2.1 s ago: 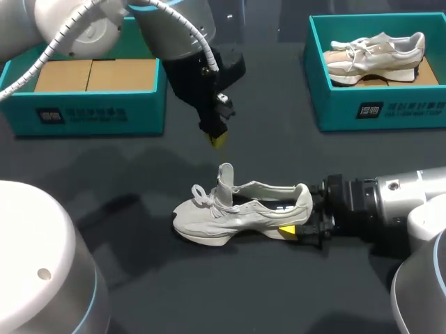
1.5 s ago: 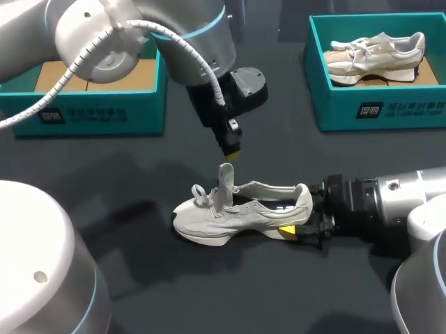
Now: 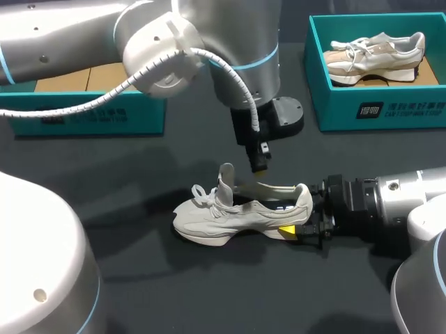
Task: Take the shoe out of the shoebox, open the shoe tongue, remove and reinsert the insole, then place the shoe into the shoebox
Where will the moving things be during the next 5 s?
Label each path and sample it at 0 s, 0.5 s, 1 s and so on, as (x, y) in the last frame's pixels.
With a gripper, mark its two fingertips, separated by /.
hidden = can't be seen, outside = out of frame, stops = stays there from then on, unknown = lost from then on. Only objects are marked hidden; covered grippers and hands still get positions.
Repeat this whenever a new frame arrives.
robot's left gripper: (260, 174)/(260, 175) (266, 187)/(266, 187) (266, 202)/(266, 202) (254, 213)/(254, 213) (246, 218)/(246, 223) (245, 216)/(246, 230) (245, 216)/(246, 226) (244, 216)/(245, 221) (243, 215)/(243, 216) (235, 212)/(235, 213) (232, 210)/(233, 211)

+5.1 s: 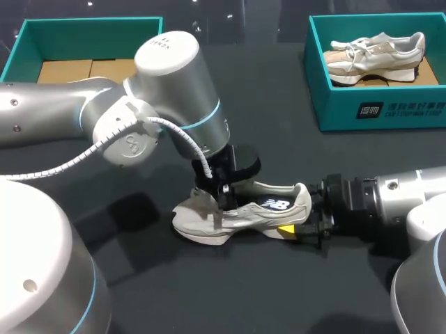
blue and black insole: (242, 209) (243, 211) (244, 212) (244, 211) (244, 209) (243, 205) (243, 201) (246, 197) (252, 193) (257, 193) (259, 195)
robot's left gripper: (233, 210)/(234, 212) (250, 208)/(251, 221) (258, 214)/(258, 227) (258, 217)/(259, 227) (255, 213)/(255, 215) (250, 207)/(250, 208) (248, 199)/(248, 200) (256, 193)/(256, 194) (264, 186)/(264, 187) (275, 180)/(278, 187) (277, 179)/(283, 193)

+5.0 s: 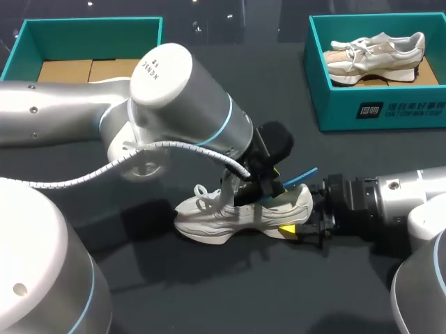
blue and black insole: (259, 195) (260, 195) (260, 195) (262, 192) (268, 181) (276, 164) (284, 147) (262, 132) (241, 123) (226, 124) (221, 127)
robot's left gripper: (277, 179)/(283, 193) (279, 183)/(285, 196) (282, 189)/(287, 200) (287, 190)/(288, 192) (302, 182)/(302, 183) (306, 165)/(306, 166) (313, 153)/(314, 154) (284, 121)/(285, 122) (263, 104)/(263, 104) (249, 106)/(249, 106) (239, 108)/(238, 109)

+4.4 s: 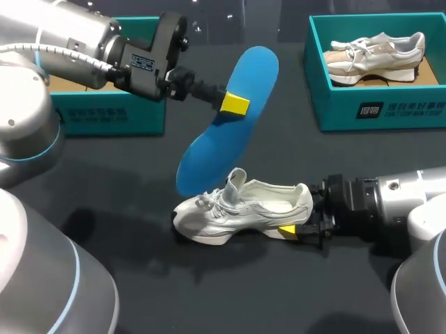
blue and black insole: (226, 123) (222, 126) (218, 129) (213, 141) stops
robot's left gripper: (248, 107)/(248, 108) (241, 105)/(241, 106) (233, 110)/(232, 111) (226, 122)/(226, 123) (224, 125)/(224, 126) stops
robot's right gripper: (280, 230)/(281, 201) (280, 230)/(281, 201) (280, 230)/(281, 201) (280, 230)/(281, 201) (282, 230)/(283, 199) (300, 236)/(301, 204) (319, 224)/(320, 194) (326, 219)/(328, 186) (326, 219)/(327, 185) (316, 217)/(319, 181) (306, 210)/(305, 175)

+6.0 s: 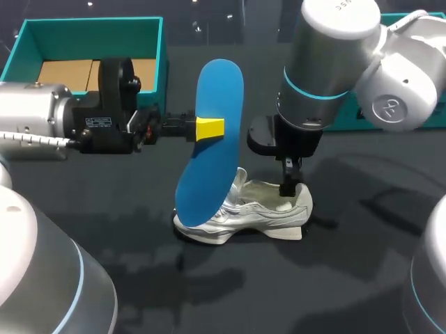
white sneaker: (242, 212) (242, 212) (242, 212) (242, 212) (243, 211) (245, 206) (249, 197) (250, 194) (250, 191) (254, 195) (256, 197)
robot's right gripper: (282, 198)/(279, 164) (272, 202)/(268, 169) (269, 202)/(265, 179) (263, 200)/(261, 187) (262, 197)/(262, 196) (265, 193)/(265, 192) (270, 194)/(271, 193) (264, 191)/(266, 191) (264, 197)/(266, 197) (268, 201)/(269, 201) (268, 203)/(270, 203)

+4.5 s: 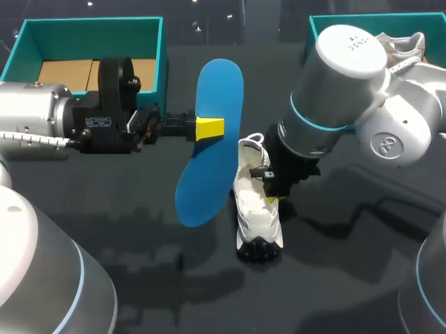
blue and black insole: (210, 143) (210, 143) (210, 143) (210, 143) (210, 143) (209, 133) (208, 114) (215, 105) (221, 108) (228, 117) (235, 125)
robot's left gripper: (224, 125)/(224, 126) (224, 125)/(224, 126) (224, 125)/(224, 126) (224, 125)/(224, 126) (224, 125)/(224, 126) (223, 121)/(223, 122) (216, 109)/(216, 111) (226, 103)/(226, 106) (229, 120)/(229, 122) (234, 137)/(234, 138) (247, 142)/(247, 144)
robot's right gripper: (268, 201)/(269, 201) (268, 203)/(270, 203) (268, 207)/(270, 207) (257, 206)/(276, 206) (262, 182)/(295, 188) (270, 175)/(301, 184) (286, 149)/(311, 166) (294, 140)/(314, 158) (300, 116)/(315, 140) (297, 108)/(308, 133) (282, 102)/(291, 127)

